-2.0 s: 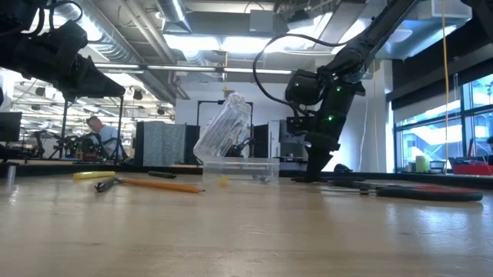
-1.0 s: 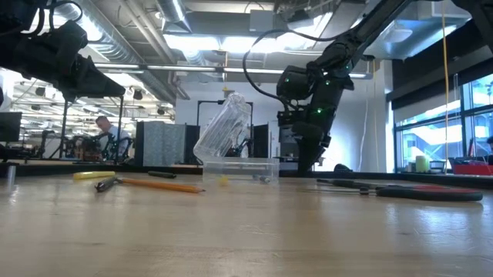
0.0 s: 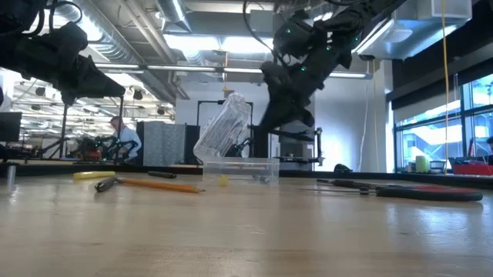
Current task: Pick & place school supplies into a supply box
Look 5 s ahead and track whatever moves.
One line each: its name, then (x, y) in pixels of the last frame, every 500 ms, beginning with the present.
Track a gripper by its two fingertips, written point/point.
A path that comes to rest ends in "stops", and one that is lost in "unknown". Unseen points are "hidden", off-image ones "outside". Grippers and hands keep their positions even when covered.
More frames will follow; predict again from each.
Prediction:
black pen: (280, 133) (258, 148) (244, 159) (242, 166) (239, 173) (238, 178) stops
clear plastic supply box with hinged lid: (234, 146) (231, 146) (228, 145) (225, 145) (223, 145) stops
robot's left gripper: (124, 92)/(125, 92) (124, 93)/(125, 92) (124, 92)/(125, 92) (124, 93)/(125, 92) (124, 93)/(124, 92) (124, 93)/(124, 92) (124, 93)/(124, 93) (124, 95)/(124, 95) (126, 104)/(127, 100) (118, 136)/(124, 132) (102, 152)/(112, 150)
robot's right gripper: (260, 128)/(262, 130) (244, 136)/(246, 139) (237, 155)/(240, 157) (236, 154)/(241, 158) (248, 124)/(253, 128) (318, 146)/(321, 148) (350, 152)/(351, 153) (351, 153)/(352, 153) (340, 151)/(341, 152) (330, 150)/(331, 151) (326, 149)/(327, 150)

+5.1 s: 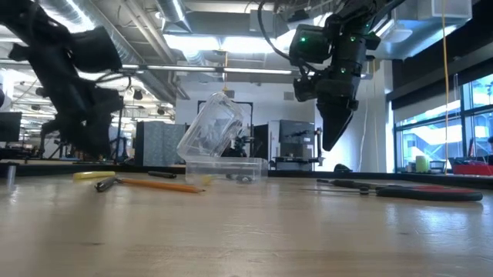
yellow highlighter: (94, 175) (93, 175) (94, 175) (122, 154) (161, 113) (188, 69) (211, 34) (220, 32) (225, 30) stops
robot's left gripper: (98, 158)/(108, 156) (82, 177)/(93, 177) (85, 178)/(88, 178) (114, 157)/(116, 157) (172, 112)/(174, 111) (204, 55)/(204, 52) (212, 39)/(211, 36) (224, 41)/(223, 38) stops
robot's right gripper: (326, 149)/(327, 150) (326, 149)/(327, 150) (325, 149)/(325, 150) (316, 146)/(317, 147) (298, 128)/(300, 130) (258, 46)/(258, 50) (237, 28)/(236, 35) (236, 33)/(235, 40) (236, 21)/(233, 37) (226, 8)/(224, 20) (226, 19)/(225, 22)

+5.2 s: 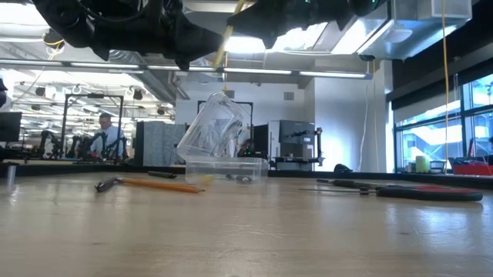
yellow highlighter: (229, 32) (279, 55) (270, 102) (262, 137) (260, 153) (260, 155) (257, 159) (255, 163) (241, 176) stops
robot's left gripper: (222, 45)/(221, 40) (207, 72)/(205, 66) (199, 88)/(197, 82) (187, 105)/(185, 100) (186, 106)/(185, 101) (186, 106)/(185, 101) (186, 106)/(185, 101) (186, 106)/(185, 101) (184, 115)/(183, 112) (173, 128)/(175, 127) (169, 144)/(171, 144)
robot's right gripper: (229, 21)/(229, 23) (275, 50)/(276, 52) (268, 94)/(269, 97) (257, 130)/(258, 133) (257, 144)/(259, 148) (257, 145)/(259, 149) (257, 145)/(259, 148) (258, 146)/(262, 151) (262, 148)/(266, 152) (268, 157)/(271, 161) (267, 157)/(271, 161)

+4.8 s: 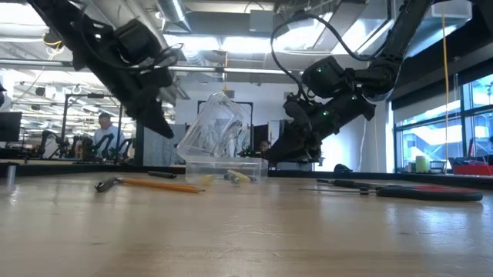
black pen: (162, 175) (162, 175) (162, 175) (162, 175) (158, 175) (155, 175) (150, 175) (157, 162) (180, 125) (203, 81) (226, 37)
robot's left gripper: (171, 136)/(172, 136) (169, 145)/(170, 146) (165, 147)/(167, 149) (172, 145)/(173, 148) (169, 169)/(164, 176) (158, 179)/(157, 181) (157, 181)/(157, 181) (151, 172)/(151, 172) (182, 122)/(182, 122) (218, 75)/(218, 75) (237, 19)/(237, 18)
robot's right gripper: (267, 156)/(271, 160) (268, 157)/(271, 161) (268, 157)/(272, 161) (268, 157)/(271, 161) (269, 159)/(272, 163) (269, 159)/(272, 163) (269, 159)/(272, 163) (269, 159)/(272, 163) (269, 158)/(272, 162) (270, 100)/(273, 104) (261, 34)/(260, 40)

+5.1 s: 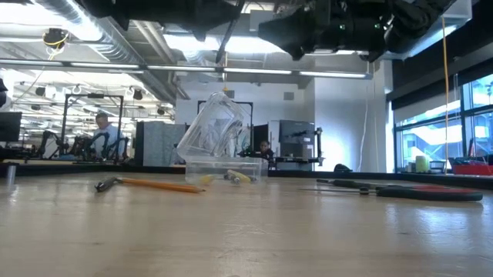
black pen: (230, 28) (230, 28) (230, 27) (233, 31) (251, 51) (269, 89) (260, 125) (250, 146) (244, 157) (231, 165) (224, 175)
robot's left gripper: (238, 13)/(238, 12) (239, 7)/(239, 6) (239, 8)/(238, 6) (239, 11)/(238, 8) (233, 38)/(233, 37) (187, 87)/(188, 87) (186, 90)/(187, 90) (187, 90)/(188, 89) (187, 90)/(188, 89) (188, 90)/(188, 89) (175, 91)/(172, 90)
robot's right gripper: (259, 26)/(258, 32) (229, 24)/(229, 30) (229, 22)/(228, 24) (229, 27)/(230, 29) (246, 53)/(246, 54) (269, 93)/(271, 95) (253, 114)/(254, 117) (245, 137)/(247, 140) (246, 157)/(249, 160) (244, 154)/(249, 161) (252, 146)/(257, 153)

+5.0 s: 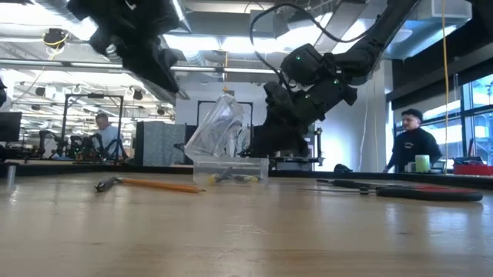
dark grey utility knife: (106, 184) (106, 184) (106, 184) (104, 184) (101, 176) (99, 168) (133, 129) (212, 53) (239, 23) (243, 10) (244, 3)
robot's left gripper: (175, 91)/(172, 90) (149, 128)/(133, 129) (124, 169)/(103, 172) (106, 188)/(84, 190) (96, 189)/(89, 189) (98, 186)/(96, 186) (121, 144)/(120, 143) (211, 56)/(209, 55) (239, 26)/(238, 26) (243, 14)/(243, 13) (245, 1)/(245, 0)
robot's right gripper: (252, 146)/(257, 153) (271, 145)/(275, 149) (271, 145)/(275, 149) (271, 145)/(275, 150) (272, 146)/(276, 150) (274, 148)/(278, 152) (275, 139)/(277, 142) (274, 61)/(271, 65) (261, 15)/(256, 21) outside outside

